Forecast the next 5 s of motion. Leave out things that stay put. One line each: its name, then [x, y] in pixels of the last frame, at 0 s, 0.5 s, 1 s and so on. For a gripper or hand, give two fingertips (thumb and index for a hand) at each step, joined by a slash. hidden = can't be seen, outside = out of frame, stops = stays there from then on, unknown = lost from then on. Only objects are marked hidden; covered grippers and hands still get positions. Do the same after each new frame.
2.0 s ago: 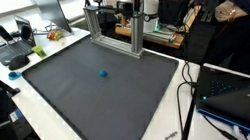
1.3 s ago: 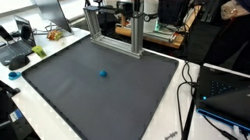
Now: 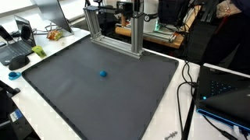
gripper: outside outside/[126, 1] outside/[127, 2] [115, 2]/[128, 5] [116, 4]/[129, 6] [116, 4]/[130, 7] [116, 4]/[129, 7] [116, 4]/[129, 7] [116, 5]/[128, 8] [118, 7]/[126, 9] [119, 8]/[126, 10]

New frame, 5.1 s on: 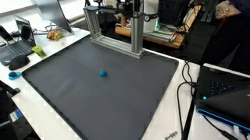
wooden roller with black grip block: [124, 21] [122, 22] [117, 23] [107, 29] [101, 36] [102, 41] [102, 46] [103, 52] [103, 57] [102, 58] [101, 60]
gripper: [119, 8]/[126, 10] [117, 9]/[124, 11] [112, 9]/[119, 10] [103, 12]/[110, 14] [96, 25]/[102, 28] [96, 26]/[103, 29] [98, 36]/[105, 39] [98, 42]/[104, 45] [98, 43]/[104, 47] [96, 45]/[103, 48] [96, 47]/[102, 51]

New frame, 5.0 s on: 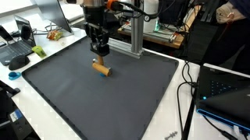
gripper: [96, 47]/[102, 51] [96, 49]/[102, 52] [96, 49]/[102, 53] [95, 50]/[101, 54] [96, 50]/[102, 54] [95, 51]/[101, 55] [95, 53]/[101, 56] [96, 51]/[102, 55] [97, 51]/[102, 55] [98, 51]/[103, 54] [95, 52]/[101, 56]

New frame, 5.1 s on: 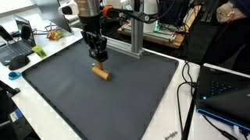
wooden roller with black grip block: [100, 65] [98, 68] [98, 67] [99, 66] [100, 65] [101, 64] [104, 63] [107, 62] [107, 54] [106, 48] [106, 43]
gripper: [94, 53]/[100, 57] [93, 56]/[99, 59] [94, 55]/[100, 59] [94, 54]/[100, 57] [95, 53]/[101, 57] [96, 53]/[102, 56] [97, 52]/[103, 55] [101, 51]/[106, 55] [102, 46]/[108, 49] [96, 30]/[105, 31] [99, 33]/[108, 32]

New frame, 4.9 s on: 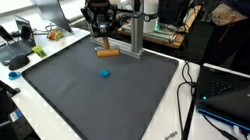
wooden roller with black grip block: [106, 42] [105, 46] [101, 51] [101, 56] [103, 60] [102, 61] stops
human hand: outside outside outside outside outside [233, 1]/[239, 7] [232, 2]/[240, 6] [236, 1]/[242, 4] [236, 1]/[242, 4] [231, 1]/[238, 6] [226, 2]/[233, 8]
gripper: [99, 32]/[108, 31] [98, 35]/[108, 34] [93, 41]/[103, 39] [95, 48]/[104, 45] [96, 53]/[104, 50] [96, 54]/[104, 51] stops

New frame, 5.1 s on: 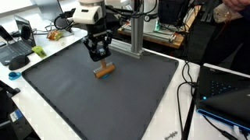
wooden roller with black grip block: [103, 63] [102, 63] [102, 62] [100, 61] [98, 60] [98, 60] [99, 60] [100, 61] [102, 62] [103, 63] [103, 64]
human hand: [225, 2]/[232, 9] [223, 2]/[229, 9] [220, 2]/[227, 10] [222, 2]/[230, 9] [225, 2]/[234, 9] [227, 2]/[236, 9] outside outside outside outside outside
gripper: [97, 56]/[105, 53] [97, 56]/[105, 53] [96, 55]/[104, 52] [96, 55]/[103, 52] [94, 54]/[101, 51] [93, 54]/[100, 51] [95, 55]/[103, 52] [96, 55]/[103, 52] [98, 56]/[106, 53] [99, 57]/[107, 54] [100, 57]/[107, 54]

